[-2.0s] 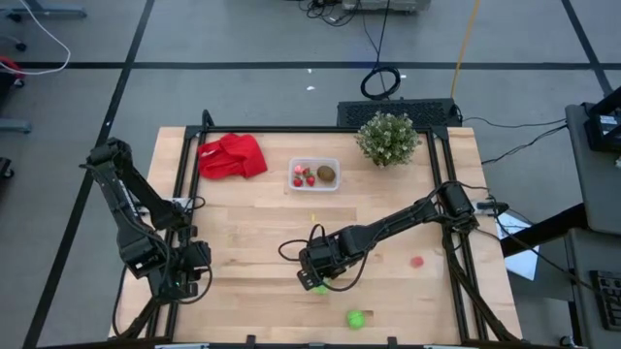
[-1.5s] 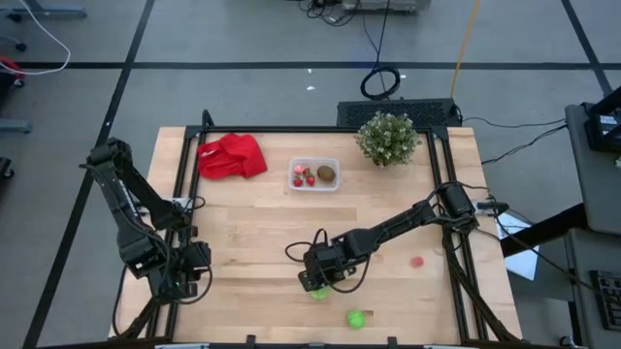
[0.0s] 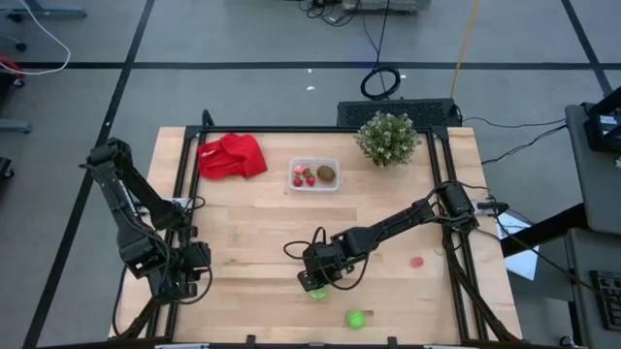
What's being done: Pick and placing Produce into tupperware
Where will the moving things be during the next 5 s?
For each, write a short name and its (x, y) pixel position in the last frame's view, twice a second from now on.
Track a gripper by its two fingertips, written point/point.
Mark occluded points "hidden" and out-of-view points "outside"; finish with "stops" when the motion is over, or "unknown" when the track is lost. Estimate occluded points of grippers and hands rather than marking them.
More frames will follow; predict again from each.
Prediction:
green toy vegetable: (319, 288) (328, 274) (336, 268) (341, 263) (345, 259) stops
robot's right gripper: (313, 286)/(321, 282) (324, 274)/(332, 270) (334, 264)/(342, 260) (340, 256)/(349, 252) (342, 257)/(351, 253) (346, 260)/(354, 255) (346, 259)/(354, 255) (345, 258)/(353, 253) (342, 257)/(350, 253) stops

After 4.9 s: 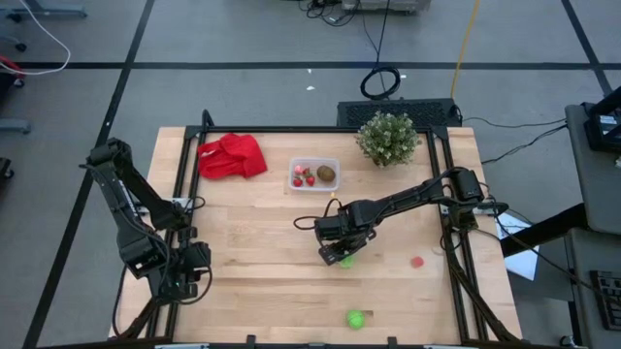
green toy vegetable: (346, 258) (348, 258) (350, 259) (351, 260) (353, 261) (353, 261) (353, 261) (351, 260) (347, 260) (343, 259) (337, 244)
robot's right gripper: (340, 258)/(350, 252) (341, 259)/(352, 252) (342, 262)/(353, 255) (347, 262)/(358, 255) (344, 262)/(354, 255) (344, 262)/(354, 255) (344, 263)/(354, 257) (343, 260)/(353, 255) (337, 261)/(347, 256) (333, 260)/(344, 255) (326, 249)/(336, 245)

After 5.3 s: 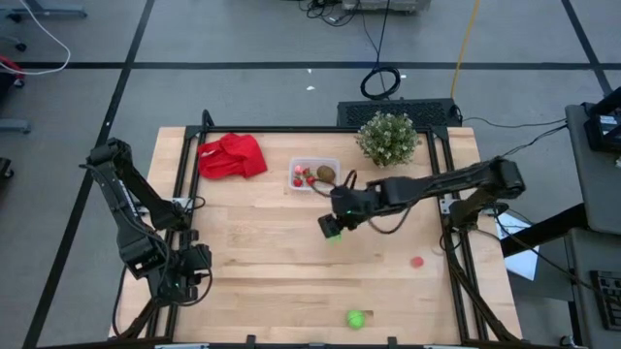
green toy vegetable: (334, 231) (320, 192) (312, 171) (304, 170) (301, 167) (301, 165) (306, 165) (310, 167) (311, 171) (316, 176) (318, 178)
robot's right gripper: (322, 230)/(332, 226) (314, 190)/(323, 186) (306, 172)/(314, 168) (296, 171)/(304, 169) (295, 165)/(302, 162) (295, 162)/(303, 160) (299, 163)/(307, 159) (305, 167)/(314, 163) (303, 176)/(312, 172) (311, 179)/(320, 175) (311, 181)/(320, 177)

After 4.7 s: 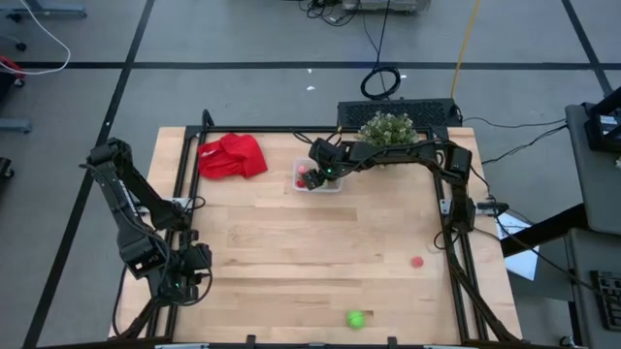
robot's right gripper: (312, 180)/(321, 176) (309, 180)/(317, 176) (308, 180)/(316, 175) (307, 180)/(316, 175) (304, 179)/(312, 174) (303, 179)/(312, 175) (303, 179)/(313, 174) (299, 177)/(308, 174) (288, 180)/(296, 176) (291, 245)/(297, 237) (316, 287)/(325, 279)

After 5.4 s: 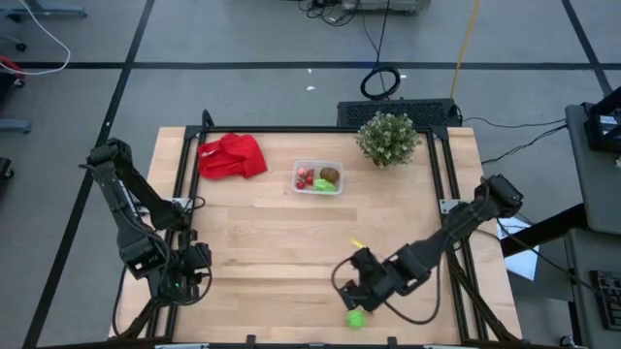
robot's right gripper: (346, 294)/(358, 287) (391, 285)/(407, 280) (408, 280)/(424, 276) (410, 268)/(426, 264) (412, 260)/(426, 258) (413, 260)/(427, 258) (412, 261)/(426, 259) (412, 262)/(423, 261) (413, 262)/(421, 261) (410, 266)/(417, 265) (397, 256)/(403, 255)

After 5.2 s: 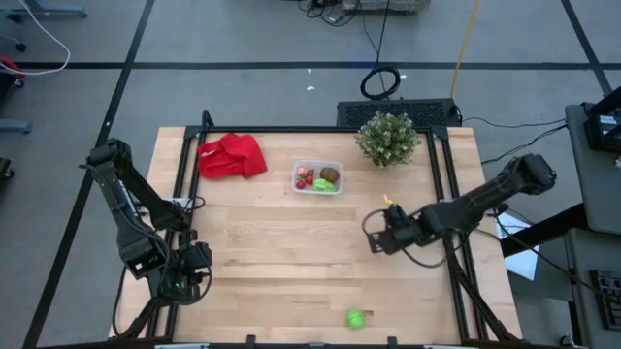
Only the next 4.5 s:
robot's right gripper: (380, 245)/(386, 244) (330, 213)/(335, 210) (308, 184)/(312, 181) (312, 173)/(317, 171) (312, 173)/(317, 170) (313, 169)/(319, 166) (317, 175)/(323, 172) stops

